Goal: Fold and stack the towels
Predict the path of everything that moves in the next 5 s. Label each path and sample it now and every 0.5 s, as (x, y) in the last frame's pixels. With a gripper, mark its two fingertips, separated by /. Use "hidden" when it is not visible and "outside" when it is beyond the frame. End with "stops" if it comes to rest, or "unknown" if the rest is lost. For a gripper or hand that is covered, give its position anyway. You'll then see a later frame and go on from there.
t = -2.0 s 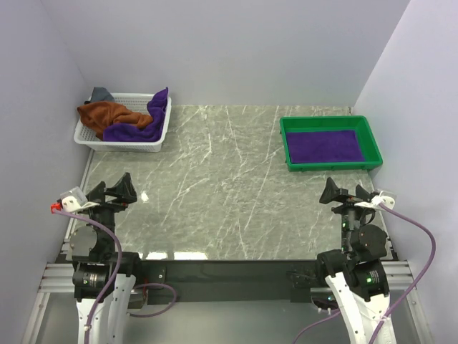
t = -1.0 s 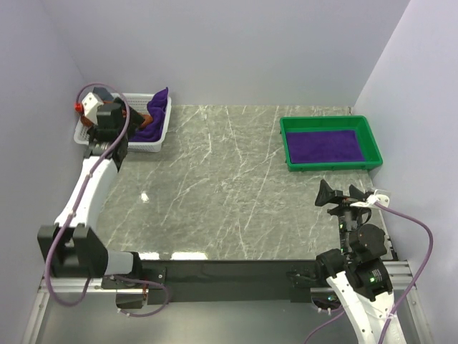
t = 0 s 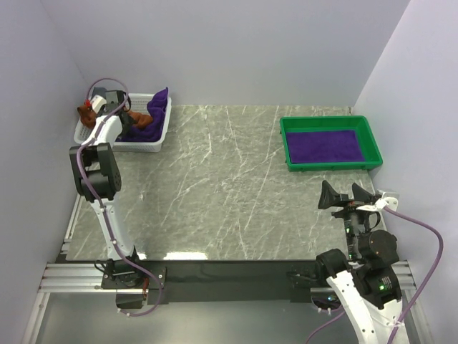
purple towel: (142, 123) (140, 123) (113, 57) (208, 103) (192, 184) (194, 171) (195, 169) (195, 169) (195, 169) (195, 169) (205, 170)
robot's left gripper: (122, 134)/(128, 126) (116, 114)/(116, 114) (119, 16)/(119, 16) (170, 51)/(170, 51) (183, 149)/(184, 149) (177, 128)/(199, 122) (164, 191)/(183, 181) (169, 197)/(185, 185) (170, 198)/(184, 187) (175, 192)/(181, 187) (178, 180)/(178, 180)
robot's right gripper: (324, 179)/(351, 182) (323, 180)/(350, 181) (320, 170)/(346, 171) (315, 161)/(342, 156) (268, 162)/(290, 161) (240, 187)/(257, 185) (220, 179)/(233, 177) (222, 189)/(231, 188) (224, 190)/(224, 190) (226, 178)/(226, 178) (245, 177)/(245, 177)

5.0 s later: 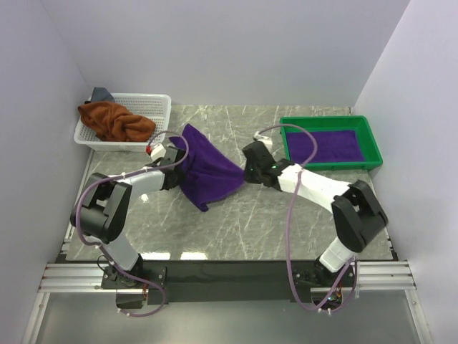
purple towel: (206, 170) (215, 174) (219, 176) (219, 176) (218, 176) (219, 151) (221, 126) (227, 129) (229, 157) (223, 170) (218, 167)
robot's left gripper: (178, 180)/(178, 180) (176, 177)/(176, 177) (176, 199)/(189, 194) (193, 216)/(201, 212) (196, 215)/(199, 214) (187, 183)/(187, 183) (165, 94)/(165, 94) (153, 71)/(153, 71) (138, 100)/(138, 100) (171, 94)/(171, 94) (178, 104)/(178, 104)
robot's right gripper: (247, 176)/(247, 176) (264, 195)/(264, 195) (265, 199)/(265, 199) (264, 200)/(264, 200) (265, 199)/(265, 199) (268, 180)/(268, 180) (284, 104)/(284, 104) (310, 90)/(310, 90) (322, 109)/(322, 109) (284, 91)/(284, 91) (261, 105)/(261, 105)

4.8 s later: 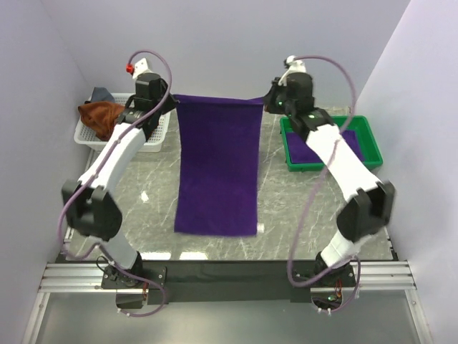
purple towel: (218, 165) (217, 170) (217, 175) (217, 177) (216, 180) (215, 185) (215, 185) (215, 190) (216, 191) (218, 194) (220, 197)
robot's left gripper: (173, 98)/(173, 98) (179, 111)/(179, 111) (178, 149)/(178, 149) (176, 169)/(176, 169) (174, 183)/(174, 183) (173, 203)/(173, 203) (170, 189)/(170, 189) (170, 209)/(170, 209) (172, 213)/(172, 213) (172, 207)/(172, 207) (177, 224)/(177, 224)
robot's right gripper: (264, 99)/(264, 99) (259, 111)/(259, 111) (257, 160)/(257, 160) (256, 174)/(256, 174) (252, 191)/(252, 191) (254, 206)/(254, 206) (254, 197)/(254, 197) (254, 213)/(254, 213) (257, 216)/(257, 216) (259, 207)/(259, 207) (261, 226)/(261, 226)

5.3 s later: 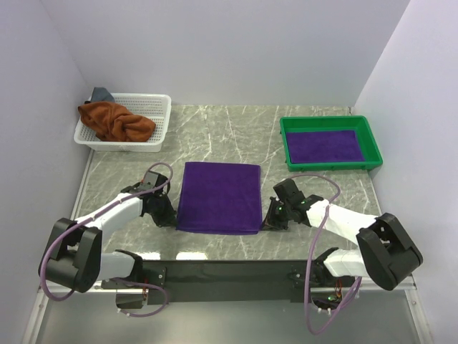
purple towel: (220, 199) (220, 199) (220, 202) (221, 204) (221, 206) (219, 209) (218, 212) (218, 212) (220, 205) (223, 190) (223, 185)
robot's left gripper: (177, 224)/(177, 224) (174, 211)/(174, 211) (174, 225)/(174, 225) (174, 225)/(174, 225) (171, 214)/(171, 214) (169, 226)/(169, 226) (160, 230)/(175, 222) (168, 194)/(181, 187) (195, 174)/(200, 171) (190, 157)/(195, 153) (164, 154)/(184, 142)
robot's right gripper: (261, 228)/(261, 228) (260, 223)/(260, 223) (259, 234)/(259, 234) (257, 239)/(257, 239) (255, 238)/(255, 238) (252, 249)/(252, 249) (248, 256)/(263, 255) (261, 206)/(265, 206) (262, 190)/(263, 191) (260, 155)/(261, 155) (232, 170)/(239, 167)

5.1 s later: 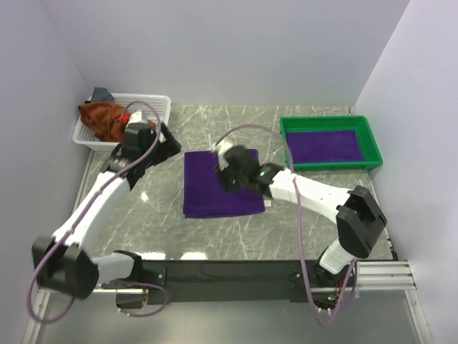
robot's left gripper: (159, 156)/(180, 145) (148, 181)/(169, 174) (147, 183)/(168, 176) (145, 183)/(167, 176) (145, 183)/(166, 176) (152, 190)/(172, 182) (177, 208)/(189, 202) (185, 211)/(193, 208) (185, 213)/(188, 211) stops
robot's right gripper: (222, 185)/(228, 181) (214, 212)/(218, 206) (213, 214)/(216, 205) (214, 215)/(218, 205) (216, 209)/(219, 200) (220, 191)/(226, 183) (246, 197)/(254, 195) (256, 202)/(263, 202) (257, 201)/(264, 202) (260, 203)/(265, 204) (261, 207)/(264, 208)

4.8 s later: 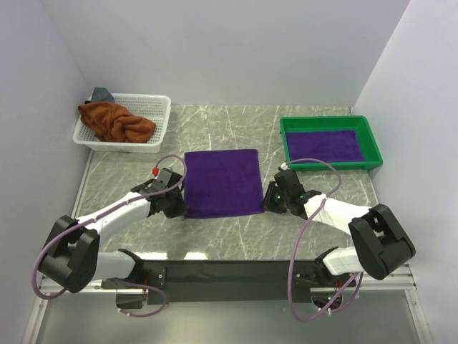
purple towel: (223, 183) (223, 183) (224, 184) (224, 185) (224, 186) (225, 192) (226, 198) (225, 203) (221, 206) stops
robot's left gripper: (186, 213)/(186, 213) (186, 213)/(186, 213) (183, 211)/(183, 211) (188, 219)/(188, 219) (173, 228)/(189, 220) (191, 203)/(197, 200) (190, 217)/(195, 215) (182, 230)/(196, 225) (191, 174)/(198, 170) (190, 176)/(194, 173) (181, 172)/(195, 164)
robot's right gripper: (260, 206)/(264, 207) (263, 208)/(263, 208) (267, 207)/(267, 207) (268, 210)/(268, 210) (268, 205)/(277, 207) (258, 191)/(262, 192) (258, 206)/(260, 206) (266, 219)/(272, 220) (246, 167)/(251, 168) (249, 170)/(252, 172) (254, 156)/(262, 157)

